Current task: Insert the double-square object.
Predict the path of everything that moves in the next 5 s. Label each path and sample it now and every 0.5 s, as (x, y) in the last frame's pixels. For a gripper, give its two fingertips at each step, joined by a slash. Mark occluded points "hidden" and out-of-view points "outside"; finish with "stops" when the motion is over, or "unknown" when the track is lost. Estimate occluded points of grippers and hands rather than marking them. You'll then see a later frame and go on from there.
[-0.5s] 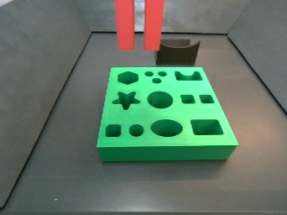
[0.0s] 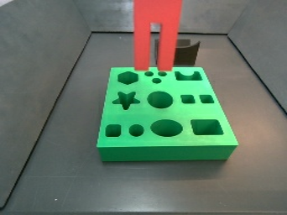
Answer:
red double-square peg: (157, 16) (167, 27) (176, 38) (183, 41) (188, 42) (192, 54) (196, 58) (201, 60) (205, 60) (204, 59) (209, 60)
gripper: outside (179, 20)/(155, 19) (189, 24)/(164, 22) (197, 25)/(172, 24) (200, 27)/(176, 26) (206, 41)/(183, 40) (209, 45)/(187, 45) (215, 47)/(192, 47) (218, 47)/(196, 47) (218, 46)/(196, 46) (223, 48)/(201, 49)

